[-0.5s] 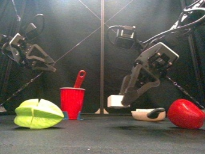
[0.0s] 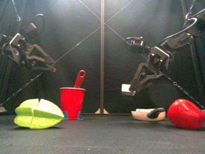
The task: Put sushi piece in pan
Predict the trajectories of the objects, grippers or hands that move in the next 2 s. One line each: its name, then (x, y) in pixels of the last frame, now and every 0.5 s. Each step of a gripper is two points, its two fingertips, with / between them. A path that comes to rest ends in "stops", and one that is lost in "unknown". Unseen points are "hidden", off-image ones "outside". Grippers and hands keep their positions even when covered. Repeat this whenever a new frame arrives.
white sushi piece: (128, 90) (144, 91) (150, 93) (151, 106) (151, 110)
robot's right gripper: (133, 84)/(132, 89) (149, 85)/(153, 90) (150, 88)/(155, 93) (149, 89)/(155, 95) (149, 89)/(155, 95)

